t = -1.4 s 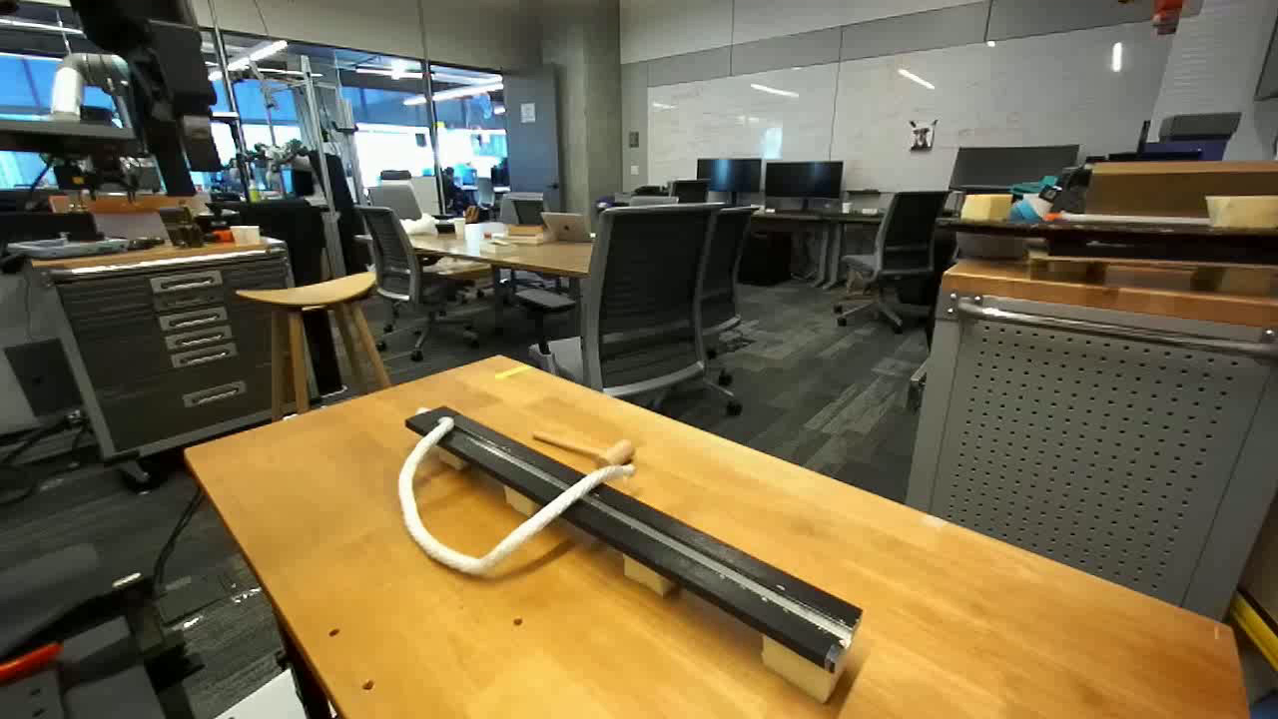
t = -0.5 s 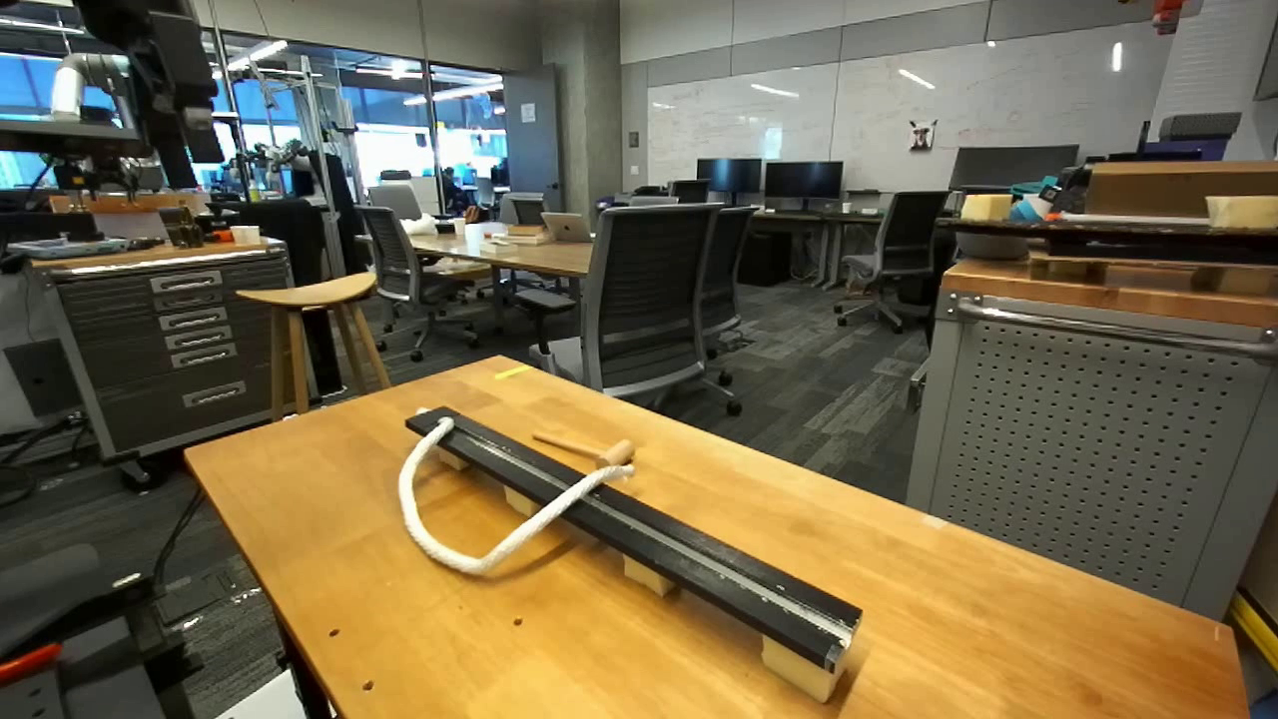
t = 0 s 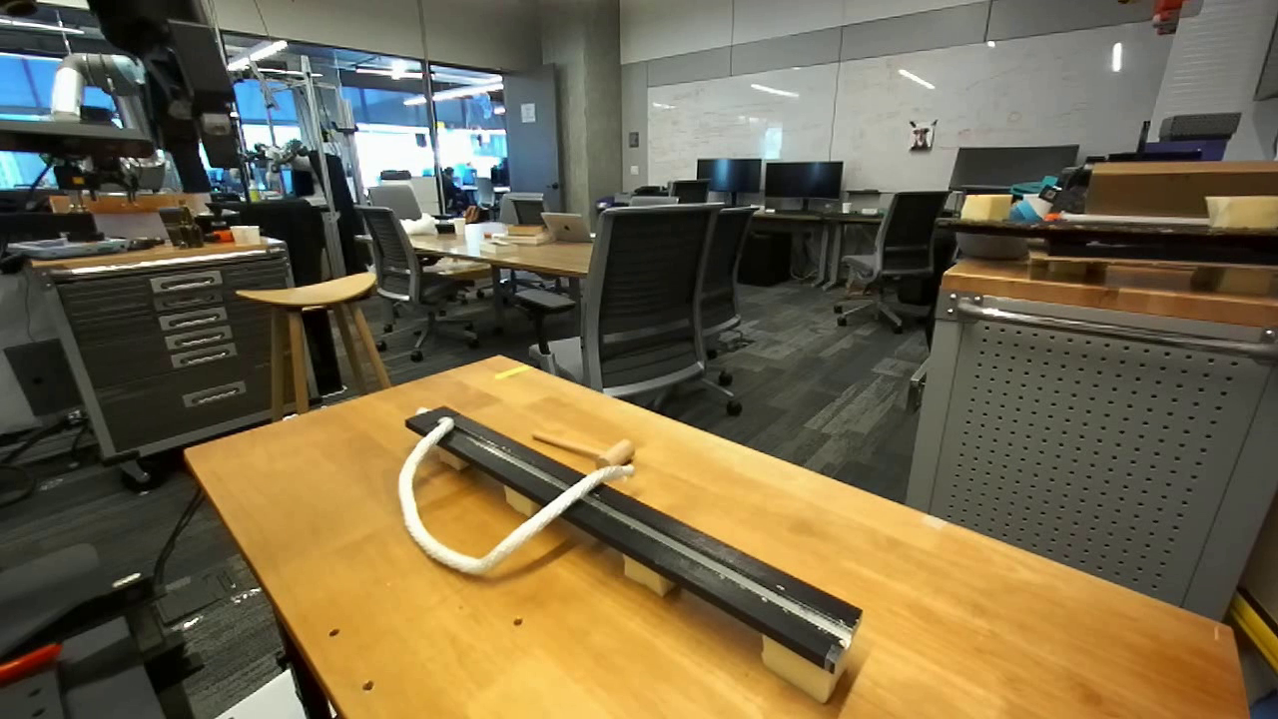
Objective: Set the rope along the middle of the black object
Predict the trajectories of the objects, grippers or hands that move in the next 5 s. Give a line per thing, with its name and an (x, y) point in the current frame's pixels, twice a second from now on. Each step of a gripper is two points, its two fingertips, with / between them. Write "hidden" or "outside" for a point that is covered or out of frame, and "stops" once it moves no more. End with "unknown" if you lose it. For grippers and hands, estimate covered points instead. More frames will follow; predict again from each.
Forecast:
gripper: (228, 165)/(202, 190) (306, 142)/(279, 167) (425, 149)/(396, 170) (491, 178)/(461, 195) (493, 169)/(462, 185) (519, 179)/(487, 195) (580, 230)/(542, 242) (618, 284)/(573, 294) (639, 334)/(594, 341) (626, 376)/(582, 375) (634, 390)/(588, 387)

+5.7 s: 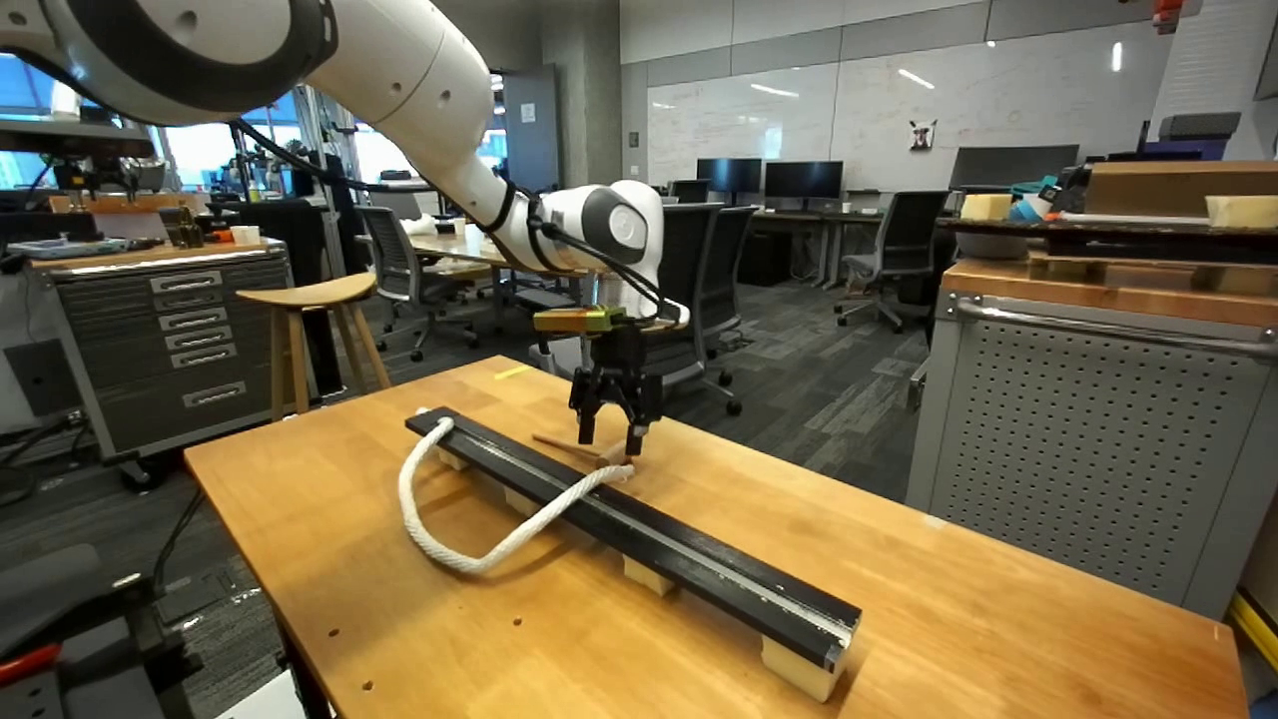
white rope: (495, 509) (495, 509) (495, 509) (495, 509) (495, 509) (496, 509) (501, 508) (512, 495) (534, 484) (573, 479) (585, 477)
gripper: (633, 454)/(588, 445) (641, 472)/(597, 459) (643, 463)/(616, 453) (643, 468)/(609, 455) (643, 478)/(605, 464) (632, 486)/(619, 481) (631, 481)/(626, 479) (640, 439)/(636, 436) (661, 437)/(659, 434) (721, 476)/(721, 471) (752, 476)/(754, 469)

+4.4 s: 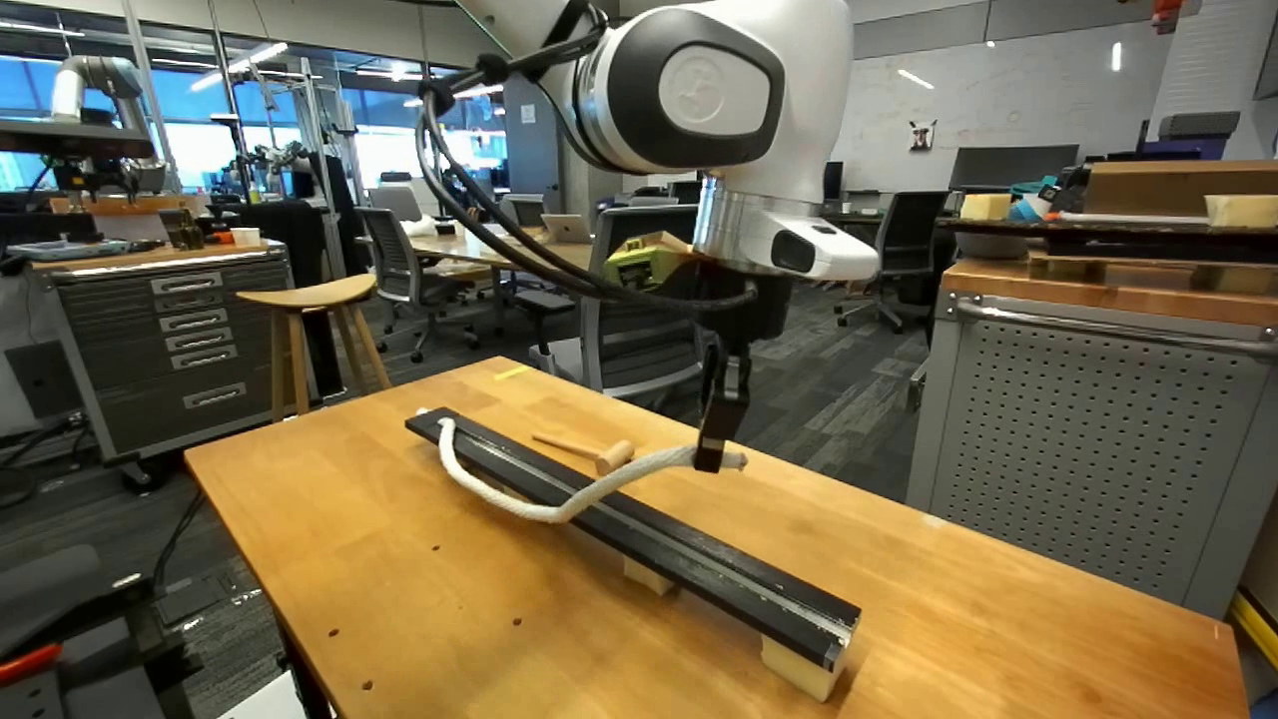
white rope: (571, 479) (582, 477) (594, 476) (603, 486) (610, 496) (618, 502) (622, 506) (627, 512) (629, 518) stops
gripper: (707, 471)/(706, 465) (752, 479)/(753, 473) (749, 472)/(751, 466) (759, 501)/(761, 494) (770, 542)/(773, 535) (780, 566)/(784, 559) (788, 577)/(793, 570) (798, 587)/(803, 582) (796, 605)/(801, 599) (800, 611)/(804, 605) (804, 615)/(808, 609)

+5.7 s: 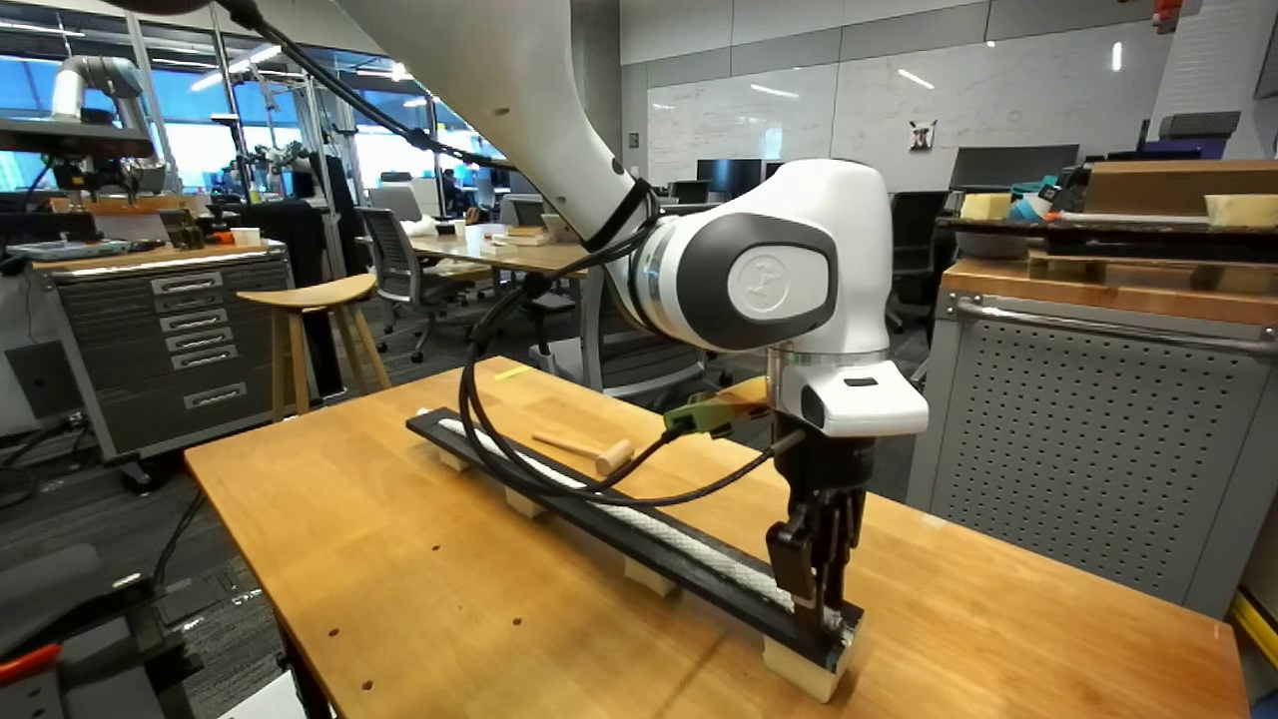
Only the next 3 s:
gripper: (810, 628)/(828, 606) (818, 624)/(856, 573) (822, 531)/(849, 483) (766, 406)/(765, 375) (669, 343)/(653, 324) (562, 305)/(541, 294) (555, 308)/(533, 297)

